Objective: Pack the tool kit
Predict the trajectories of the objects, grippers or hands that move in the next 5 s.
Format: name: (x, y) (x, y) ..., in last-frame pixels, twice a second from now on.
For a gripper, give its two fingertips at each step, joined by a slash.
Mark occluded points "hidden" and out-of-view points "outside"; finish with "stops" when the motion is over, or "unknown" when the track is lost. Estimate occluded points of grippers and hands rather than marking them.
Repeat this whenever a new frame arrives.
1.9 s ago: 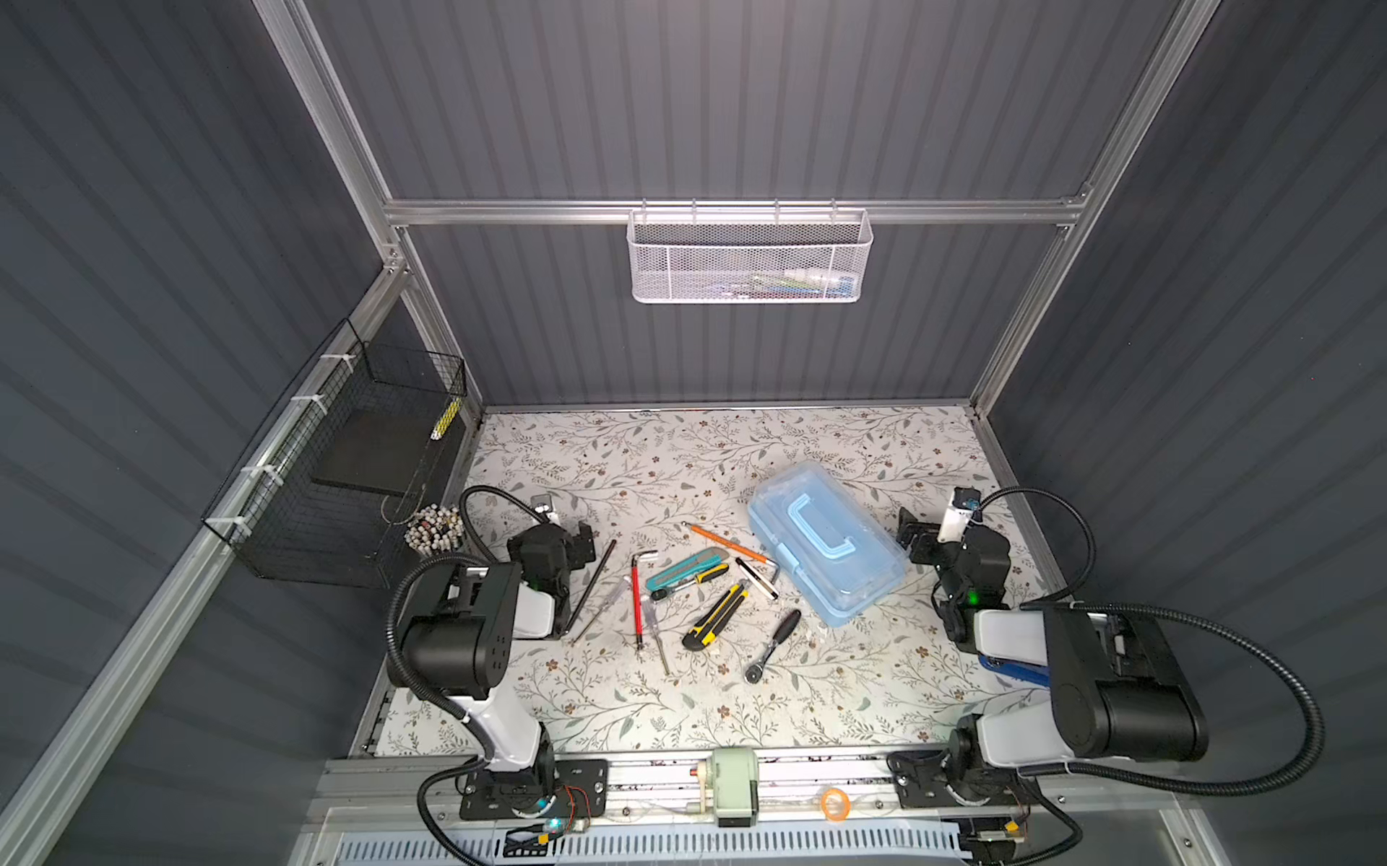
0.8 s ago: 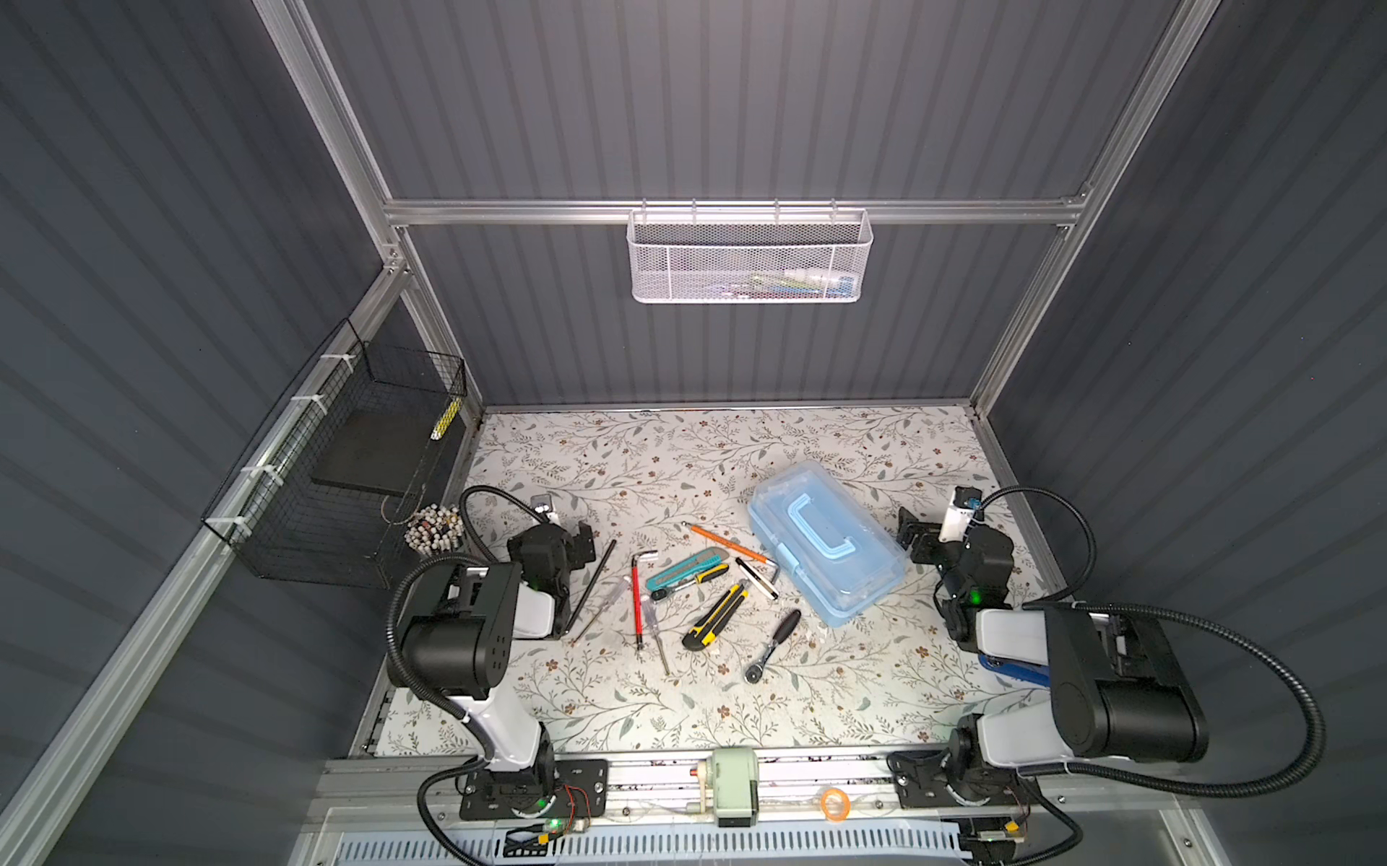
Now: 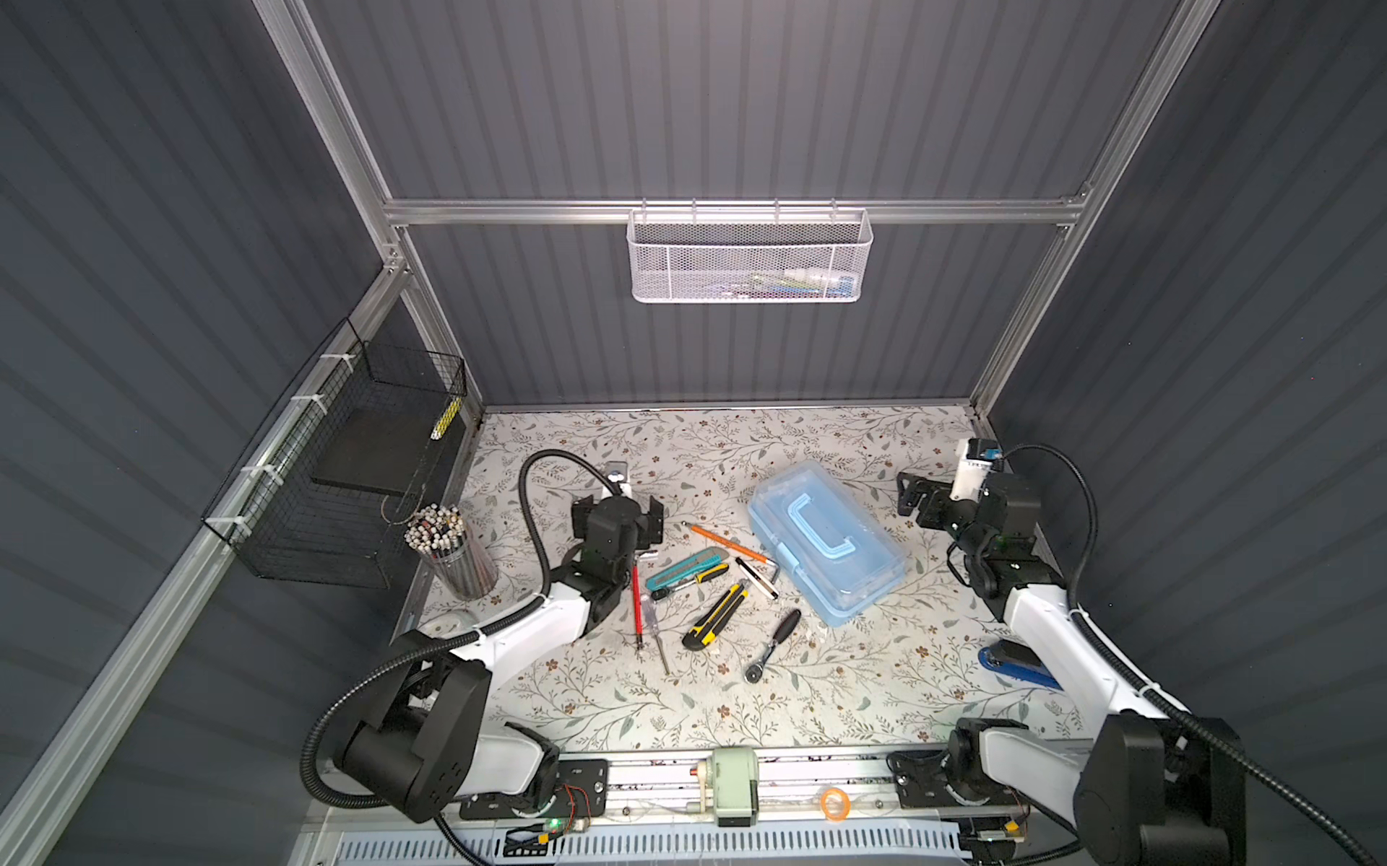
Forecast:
blue toolbox with clear lid: (826, 541) (826, 541) (826, 541) (833, 540) (846, 535) (851, 535) stops
left gripper: (579, 502)/(657, 500) (685, 533)/(750, 565) (723, 522)/(784, 567) (741, 511)/(802, 555) (744, 507)/(802, 550) (739, 533)/(792, 582) (748, 533)/(799, 581) (762, 534)/(811, 583) (774, 532)/(819, 584) stops
right gripper: (899, 507)/(902, 474) (852, 543)/(839, 511) (837, 552)/(822, 523) (844, 546)/(832, 518) (853, 543)/(848, 513) (858, 541)/(854, 511) stops

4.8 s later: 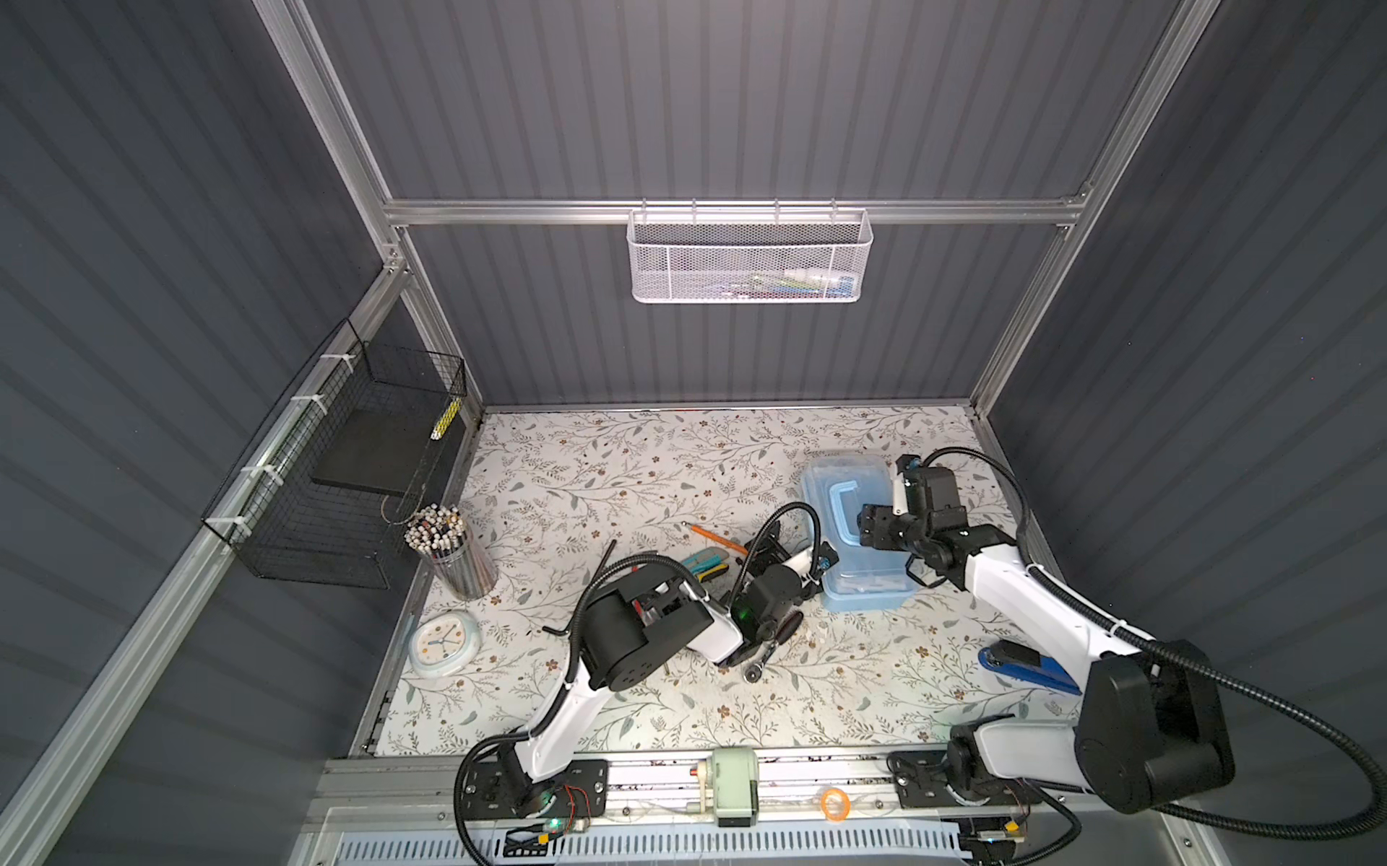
left gripper: (778, 524)/(824, 582) (779, 520)/(824, 581) (780, 517)/(824, 580) (778, 515)/(824, 580) (776, 516)/(824, 581) (772, 517)/(824, 581) (764, 512)/(824, 577) (763, 508)/(825, 569) (763, 504)/(826, 561) (760, 506)/(824, 557) (753, 501)/(814, 541)

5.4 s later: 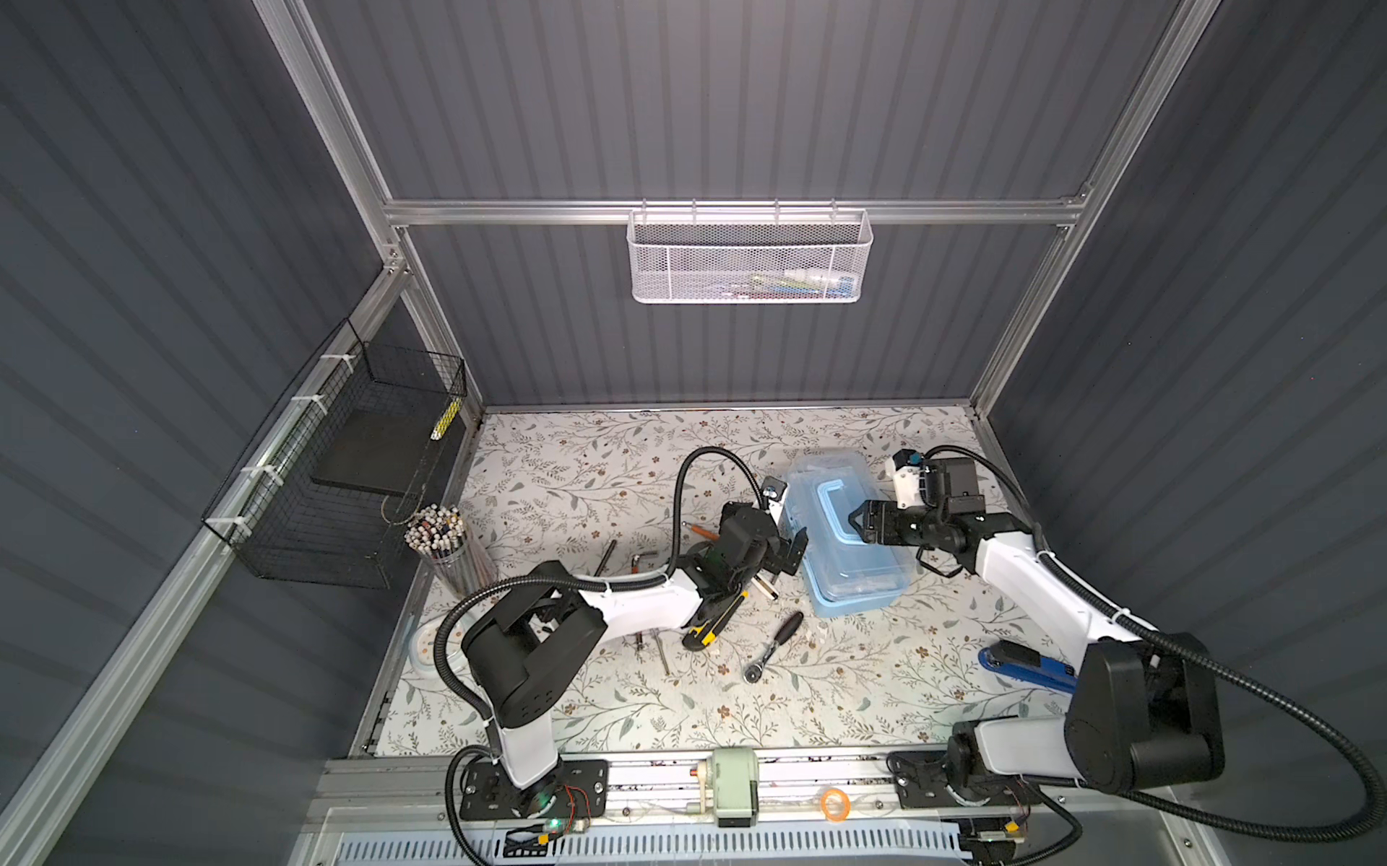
left gripper: (765, 498)/(808, 533) (796, 508)/(828, 527) (828, 517)/(847, 522) (836, 511)/(856, 515) (815, 504)/(832, 509) (804, 511)/(817, 515) stops
right gripper: (860, 537)/(850, 511) (872, 538)/(857, 512) (884, 539)/(865, 513) (891, 539)/(869, 513) (904, 541)/(880, 515) (915, 546)/(886, 515) (925, 546)/(897, 511) (934, 541)/(910, 507) (941, 541)/(921, 504) stops

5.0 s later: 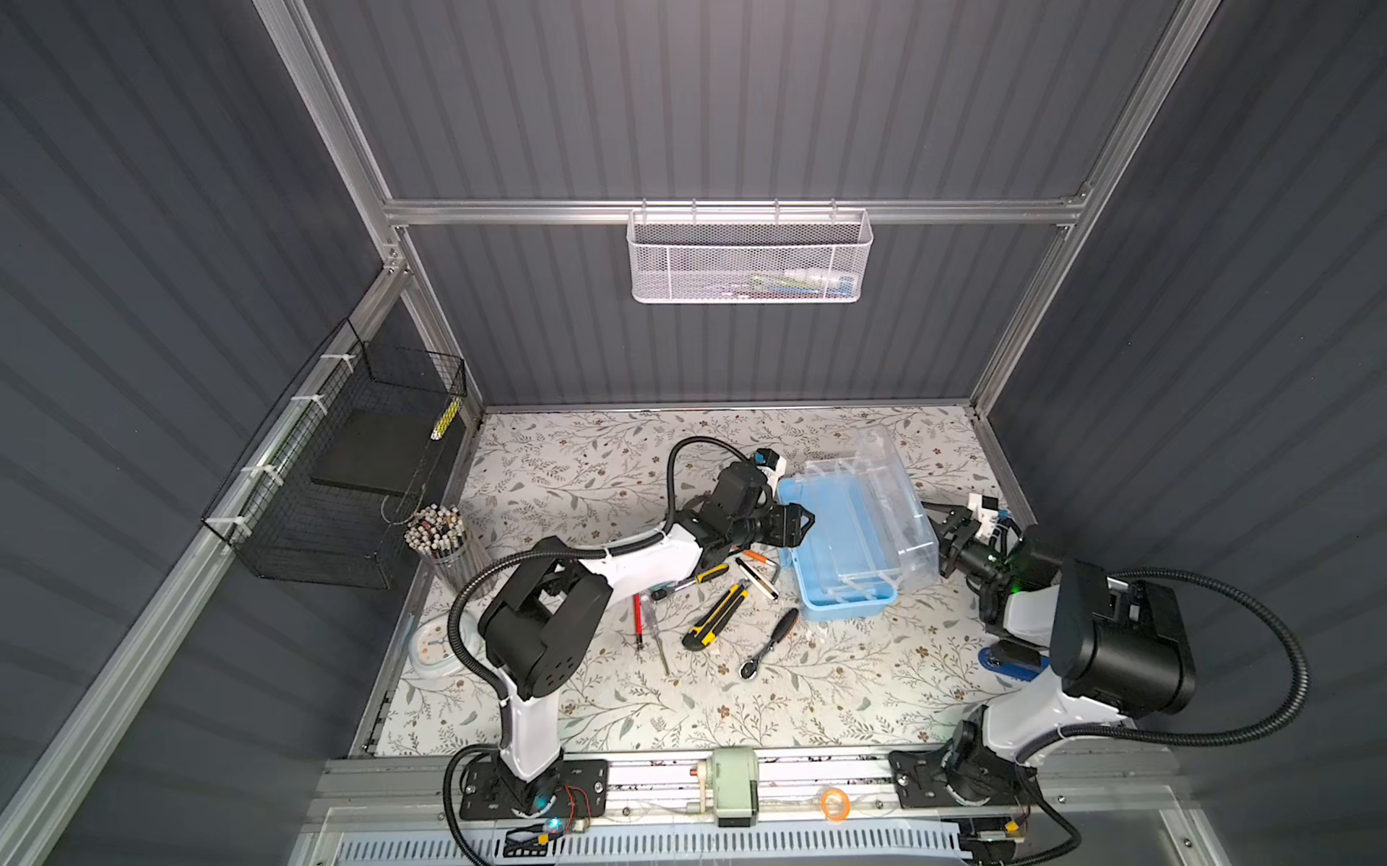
left gripper: (804, 509)/(815, 517) (802, 507)/(813, 517) (802, 509)/(813, 522) (806, 504)/(819, 517) (806, 501)/(819, 515) (806, 500)/(819, 515) (815, 501)/(819, 518) (827, 498)/(824, 519) (838, 491)/(835, 512) (850, 482)/(846, 503) (852, 483)/(849, 504)
right gripper: (941, 541)/(921, 504) (943, 541)/(923, 504) (943, 541)/(923, 504) (941, 541)/(922, 503) (931, 538)/(919, 501) (915, 533)/(915, 498) (913, 534)/(909, 499) (915, 528)/(904, 495) (917, 521)/(900, 488) stops

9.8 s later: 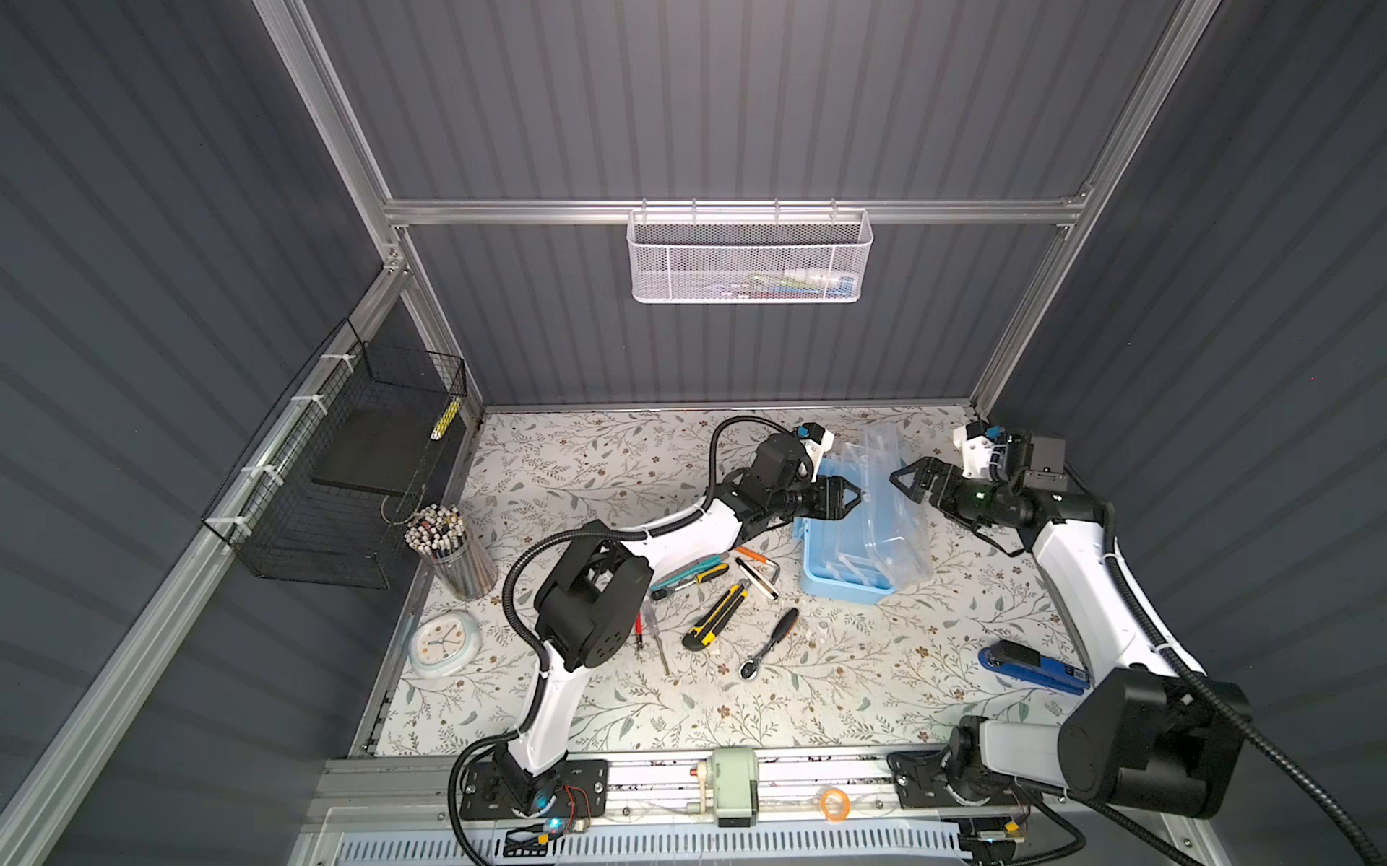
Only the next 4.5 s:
left gripper: (860, 489)/(860, 500) (863, 489)/(863, 500) (863, 489)/(863, 500) (859, 492)/(859, 502) (850, 493)/(850, 502) (841, 494)/(841, 502) (831, 494)/(831, 500) stops
right gripper: (908, 494)/(891, 474) (891, 481)/(878, 459) (860, 474)/(852, 442) (852, 479)/(843, 446) (863, 481)/(852, 445) (875, 484)/(866, 446) (889, 487)/(884, 450) (893, 485)/(888, 450) (903, 487)/(899, 452) (921, 489)/(917, 456)

